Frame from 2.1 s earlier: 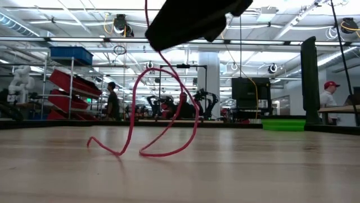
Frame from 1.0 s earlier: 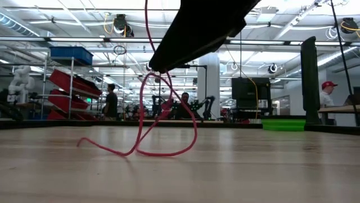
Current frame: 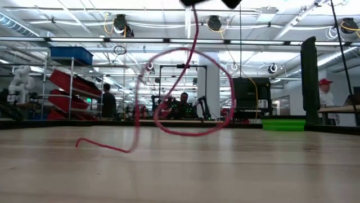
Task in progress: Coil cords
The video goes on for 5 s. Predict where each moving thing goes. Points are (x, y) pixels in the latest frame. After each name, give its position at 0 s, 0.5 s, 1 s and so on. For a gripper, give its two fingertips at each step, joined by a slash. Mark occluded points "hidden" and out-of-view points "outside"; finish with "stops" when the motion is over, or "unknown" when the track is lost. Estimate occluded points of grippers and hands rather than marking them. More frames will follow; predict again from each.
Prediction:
red cord: (178, 90) (181, 62) (164, 70) (165, 64) (150, 50) (129, 35) (130, 71) (102, 73) (116, 80) (146, 90) (136, 84)

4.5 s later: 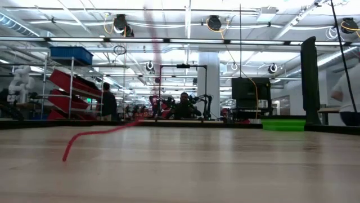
red cord: (146, 90) (136, 84) (126, 77) (103, 70) (120, 73) (123, 78) (137, 88) (155, 99) (196, 59) (233, 8) hidden
right black gripper: outside outside outside (116, 51)/(129, 59) (114, 50)/(130, 60) (103, 72)/(119, 79) (129, 101)/(133, 103) (155, 113)/(158, 113) (199, 70)/(203, 72) (242, 17)/(246, 20) outside

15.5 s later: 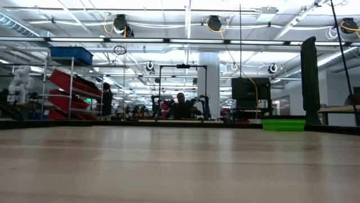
red cord: hidden hidden hidden hidden (72, 26) hidden hidden (143, 28) (138, 43) (133, 52) (130, 60)

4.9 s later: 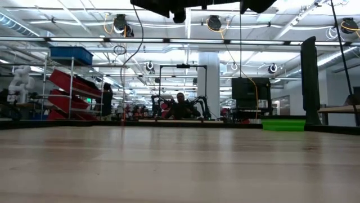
red cord: (129, 60) (134, 61) (138, 63) (150, 62) (142, 65) (135, 66) stops
right black gripper: (130, 1)/(133, 3) (136, 13)/(139, 15) (142, 25)/(145, 28) (152, 28)/(155, 31) (148, 20)/(154, 25) (144, 11)/(151, 18) (136, 12)/(143, 20) (131, 16)/(137, 22) (132, 17)/(139, 22) (132, 17)/(140, 23) (132, 26)/(141, 30)

